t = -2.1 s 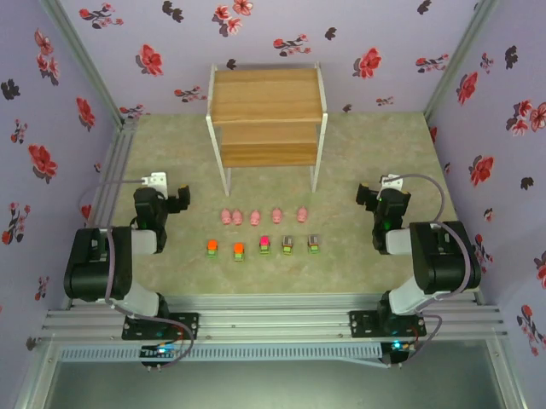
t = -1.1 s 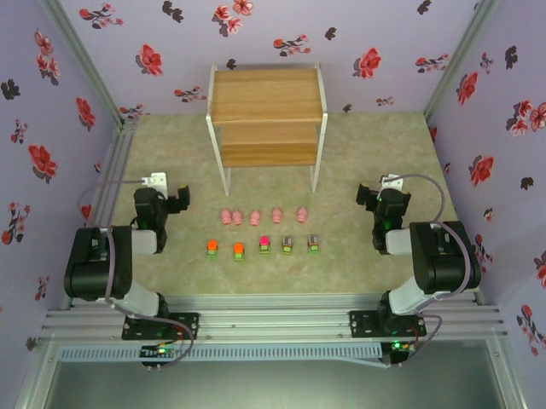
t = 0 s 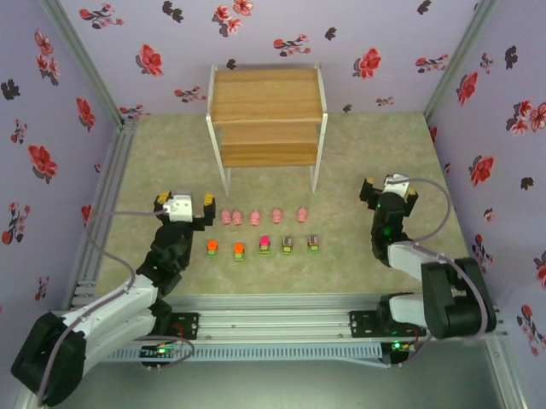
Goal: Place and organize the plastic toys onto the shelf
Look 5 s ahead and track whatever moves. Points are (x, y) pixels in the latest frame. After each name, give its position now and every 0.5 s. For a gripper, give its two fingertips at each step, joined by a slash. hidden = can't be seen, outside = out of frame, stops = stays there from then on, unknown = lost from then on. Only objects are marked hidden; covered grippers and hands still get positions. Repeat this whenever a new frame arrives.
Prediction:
robot's left gripper: (171, 191)/(205, 192) (184, 198)/(218, 201) (187, 207)/(220, 210) (190, 207)/(222, 210) stops
robot's right gripper: (375, 180)/(405, 188) (380, 185)/(411, 201) (339, 218)/(368, 220) (315, 234)/(340, 234) (308, 242)/(325, 242) (309, 244)/(322, 245) (313, 243)/(322, 243) (313, 242)/(318, 242) (312, 240)/(315, 240) stops

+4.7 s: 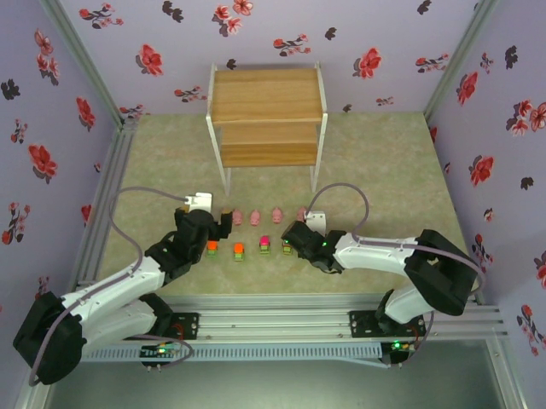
robot's left gripper: (193, 208)/(224, 211) (193, 208)/(224, 211) (193, 208)/(225, 211) (193, 208)/(224, 211) (194, 209)/(225, 212) (195, 208)/(226, 211) (197, 209)/(228, 212) (204, 209)/(233, 214) (204, 209)/(234, 214) (204, 209)/(234, 214) (213, 211)/(241, 217)

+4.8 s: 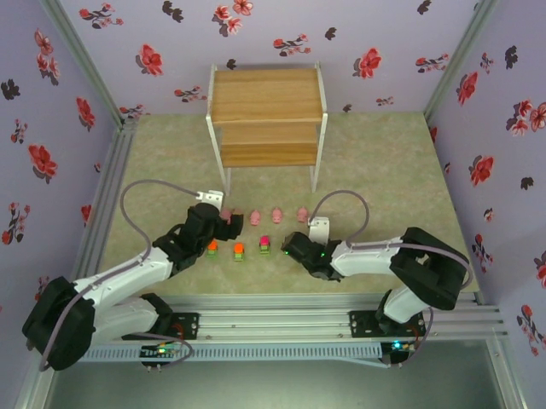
robot's left gripper: (208, 209)/(237, 214) (221, 212)/(247, 219) (237, 215)/(262, 226) (239, 214)/(263, 225) stops
robot's right gripper: (316, 241)/(316, 241) (316, 224)/(316, 224) (308, 187)/(308, 187) (303, 165)/(303, 165) (301, 159)/(301, 159) (302, 157)/(302, 157) (302, 157)/(302, 157) (303, 155)/(303, 155) (303, 154)/(305, 154) (299, 152)/(306, 153) (296, 154)/(303, 154)

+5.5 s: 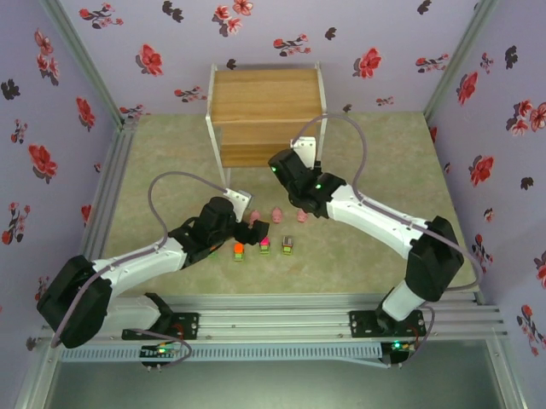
robot's left gripper: (243, 211)/(267, 222) (240, 211)/(264, 222) (232, 212)/(257, 221) (226, 213)/(251, 221) stops
robot's right gripper: (300, 164)/(306, 164) (294, 192)/(299, 192) (287, 224)/(292, 224) (284, 243)/(289, 242) (282, 248)/(287, 248) (283, 250)/(287, 249) stops

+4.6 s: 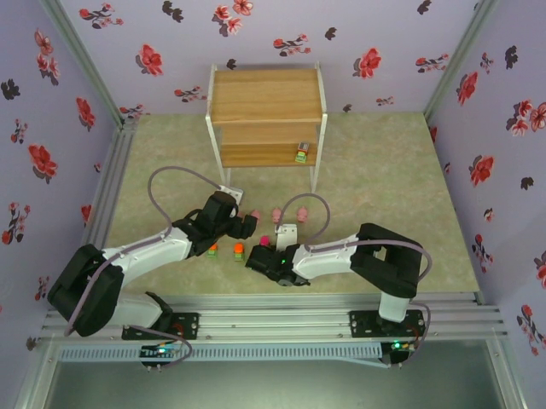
robot's right gripper: (286, 248)/(289, 248) (287, 248)/(290, 248) (287, 248)/(290, 248) (288, 248)/(289, 249) (292, 248)/(292, 248) (298, 230)/(298, 230) (298, 195)/(298, 195) (289, 169)/(289, 169) (284, 161)/(284, 161) (284, 160)/(284, 160) (285, 156)/(285, 156)

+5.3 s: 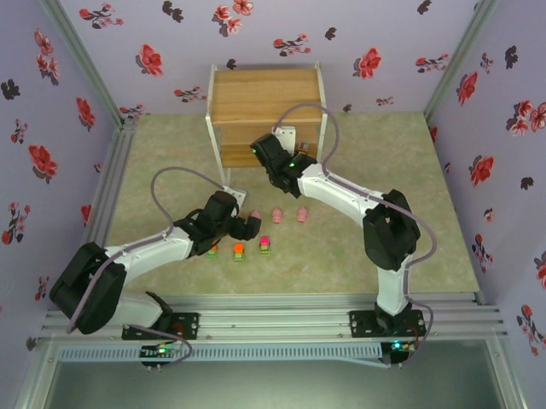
robot's left gripper: (232, 213)/(256, 221) (232, 213)/(256, 221) (232, 213)/(256, 221) (232, 213)/(256, 221) (232, 213)/(256, 220) (232, 213)/(256, 220) (232, 212)/(256, 220) (232, 211)/(256, 219) (230, 209)/(255, 217) (216, 216)/(242, 223) (204, 224)/(231, 229)
robot's right gripper: (287, 155)/(287, 155) (290, 154)/(290, 154) (289, 154)/(290, 155) (289, 154)/(291, 155) (288, 155)/(291, 155) (286, 154)/(290, 154) (286, 154)/(290, 154) (286, 166)/(290, 166) (283, 188)/(288, 188) (274, 221)/(279, 220) (265, 240)/(269, 239)

